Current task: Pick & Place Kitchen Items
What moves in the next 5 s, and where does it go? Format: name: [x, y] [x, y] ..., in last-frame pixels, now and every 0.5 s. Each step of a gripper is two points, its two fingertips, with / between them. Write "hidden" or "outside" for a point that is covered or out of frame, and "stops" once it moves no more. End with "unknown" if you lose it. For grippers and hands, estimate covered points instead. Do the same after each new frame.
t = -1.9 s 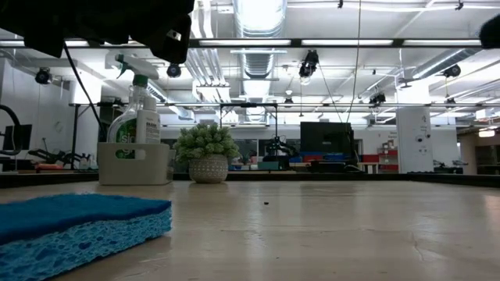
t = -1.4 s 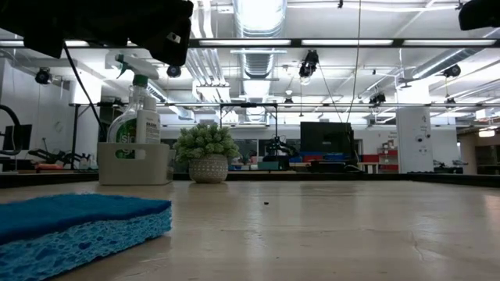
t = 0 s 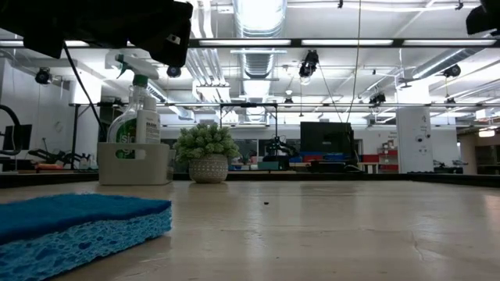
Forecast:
blue sponge: [69, 232] [69, 232] [69, 232] [69, 232] [69, 232] [69, 232] [69, 232] [77, 230] [106, 225] [271, 83] [273, 17]
robot's left gripper: [188, 13]/[172, 3] [188, 13]/[172, 3] [188, 16]/[171, 6] [187, 21]/[170, 10] [172, 60]/[155, 47] [159, 80]/[104, 49] [145, 192]/[69, 185] [136, 217]/[73, 214] [164, 198]/[163, 198] [243, 82]/[243, 82] [231, 32]/[231, 32]
robot's right gripper: outside outside outside [478, 87]/[478, 87] outside outside outside outside outside outside outside/[332, 9]

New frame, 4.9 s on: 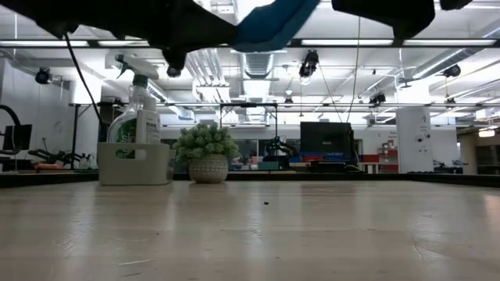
blue sponge: [275, 17] [268, 16] [268, 15] [268, 16] [265, 17] [262, 7] [266, 26] [341, 50] hidden hidden hidden
robot's left gripper: [237, 35]/[237, 35] [230, 32]/[230, 32] [231, 31]/[231, 31] [231, 32]/[231, 32] [231, 32]/[231, 32] [222, 4]/outside outside outside stops
robot's right gripper: outside/[335, 4] outside/[321, 23] outside/[305, 27] outside/[285, 27] [276, 11]/[277, 13] [280, 1]/[280, 2] [284, 20]/[284, 20] [402, 24]/[402, 24] outside outside outside

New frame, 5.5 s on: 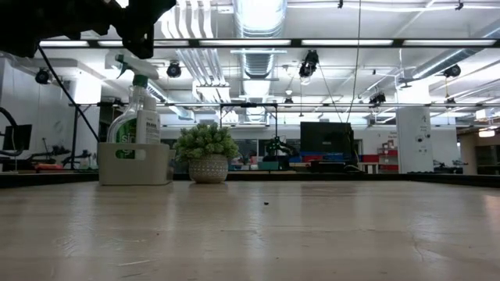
robot's left gripper: outside outside outside outside [173, 0]/outside [173, 3]/outside [173, 4]/outside outside [141, 14]/outside [130, 28]/[107, 5] [120, 29]/[93, 6]

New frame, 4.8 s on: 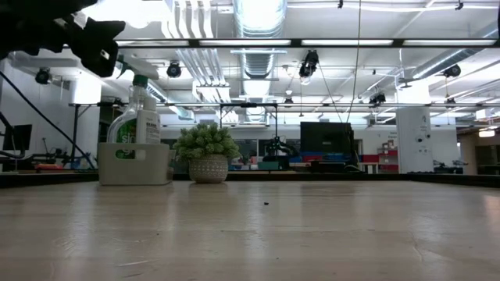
robot's left gripper: [123, 24]/[95, 0] [121, 41]/[97, 21] [129, 55]/[110, 38] [142, 83]/[130, 70] [142, 95]/[131, 85] [141, 81]/[126, 71] [134, 84]/[122, 73] [127, 87]/[116, 78] stops
robot's right gripper: outside outside outside [428, 25]/[428, 25] [415, 54]/[415, 54] [415, 55]/[415, 55] [415, 58]/[415, 58] [409, 67]/[409, 67] [407, 71]/[407, 71] stops

